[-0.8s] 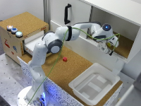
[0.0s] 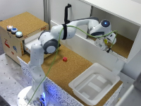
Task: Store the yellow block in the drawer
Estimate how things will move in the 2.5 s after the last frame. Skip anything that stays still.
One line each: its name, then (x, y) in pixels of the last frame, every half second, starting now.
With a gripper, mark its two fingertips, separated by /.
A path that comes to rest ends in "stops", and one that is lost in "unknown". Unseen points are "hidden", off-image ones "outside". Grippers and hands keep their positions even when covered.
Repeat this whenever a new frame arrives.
yellow block: (106, 41) (95, 43) (79, 41) hidden hidden (49, 35)
gripper: (107, 40)/(105, 39) (97, 42)/(95, 40) (81, 40)/(78, 39) (67, 37)/(64, 36) (58, 33)/(55, 33) (52, 33)/(49, 34)

